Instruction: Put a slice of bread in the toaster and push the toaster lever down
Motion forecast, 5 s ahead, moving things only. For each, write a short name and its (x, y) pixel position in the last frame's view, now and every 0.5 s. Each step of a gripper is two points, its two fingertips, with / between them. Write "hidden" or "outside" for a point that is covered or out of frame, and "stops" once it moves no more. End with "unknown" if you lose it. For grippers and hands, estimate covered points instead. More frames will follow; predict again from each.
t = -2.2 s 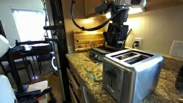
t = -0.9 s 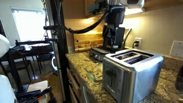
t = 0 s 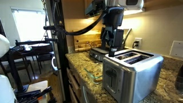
gripper: (111, 57)/(103, 50) (105, 61)/(99, 53) (108, 60)/(100, 53) (117, 58)/(105, 52) (119, 62)/(106, 55) (121, 63)/(107, 55) (122, 64)/(108, 56) (123, 65)/(109, 57) (117, 68)/(104, 59) stops

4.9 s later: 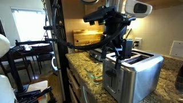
gripper: (117, 68)/(104, 59) (117, 68)/(104, 59) (121, 76)/(106, 63) (114, 87)/(99, 70) (106, 86)/(92, 70) (103, 85)/(89, 69) (104, 84)/(90, 69) (108, 81)/(93, 68) (108, 78)/(93, 66) (108, 77)/(93, 66) (109, 76)/(94, 65)

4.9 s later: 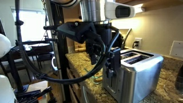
gripper: (109, 76)/(94, 65) (109, 77)/(95, 65) (107, 77)/(97, 68) (103, 73)/(101, 71) (102, 72)/(101, 71) (102, 71)/(101, 71) (103, 72)/(102, 72) (103, 70)/(103, 70) (106, 70)/(105, 70) (109, 71)/(108, 71) (110, 72)/(109, 71)

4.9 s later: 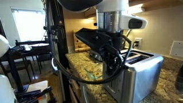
black toaster lever: (111, 74) (111, 74) (111, 75) (111, 76) (111, 77) (111, 80) (111, 85) hidden hidden hidden hidden
gripper: (110, 72)/(109, 71) (110, 73)/(109, 73) (110, 74)/(110, 74) (110, 77)/(110, 77) (110, 78)/(109, 78) (109, 80)/(109, 80) (109, 85)/(109, 85) (109, 85)/(109, 84) (110, 85)/(109, 85) (109, 95)/(109, 94) (101, 100)/(101, 99)

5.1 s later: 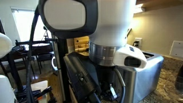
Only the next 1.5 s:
gripper: (101, 99)/(100, 99) (99, 96)/(99, 95) (101, 96)/(100, 95) (97, 94)/(96, 92)

